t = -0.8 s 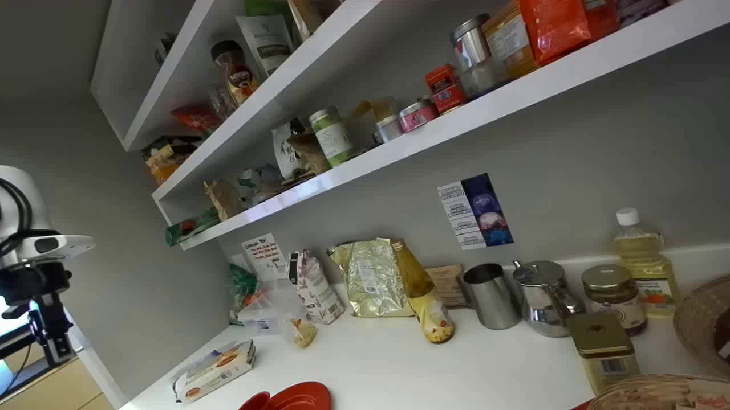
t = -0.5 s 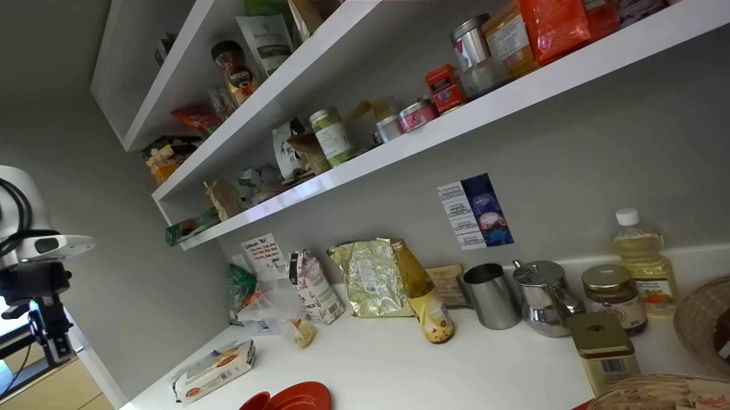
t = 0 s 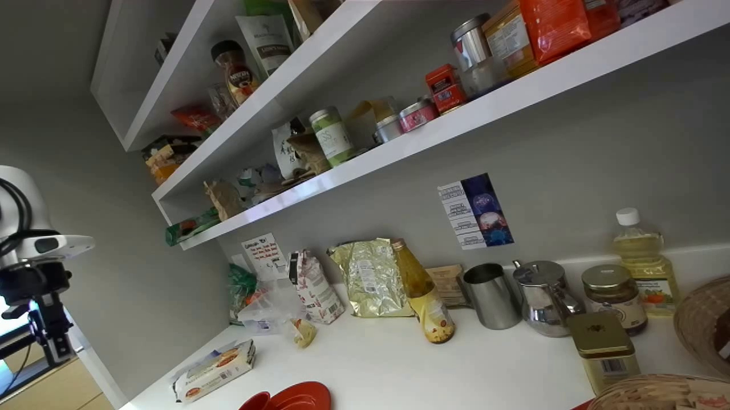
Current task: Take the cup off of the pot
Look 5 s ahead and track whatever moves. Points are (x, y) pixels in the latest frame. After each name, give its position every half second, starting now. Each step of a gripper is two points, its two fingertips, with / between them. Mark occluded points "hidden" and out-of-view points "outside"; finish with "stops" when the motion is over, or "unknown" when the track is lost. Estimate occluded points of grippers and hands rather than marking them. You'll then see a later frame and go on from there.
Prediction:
gripper: (67, 359)/(61, 363) (139, 322)/(129, 324) (191, 356)/(184, 351) (225, 399)/(224, 385) (247, 400)/(248, 382) outside/(244, 398) outside outside outside outside outside

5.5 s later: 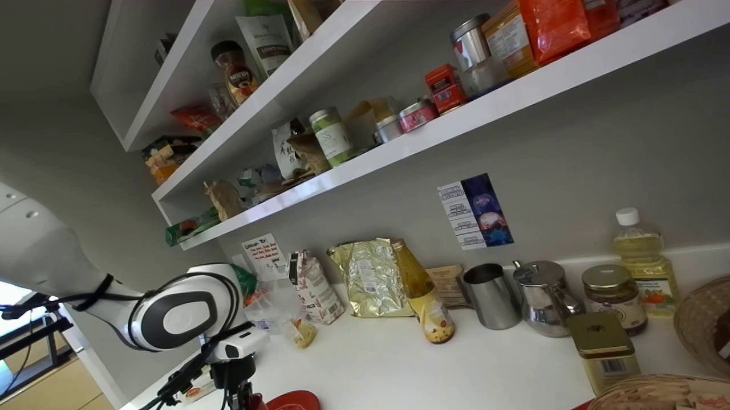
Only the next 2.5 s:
red cup: (252, 405) (268, 409) hidden hidden hidden hidden

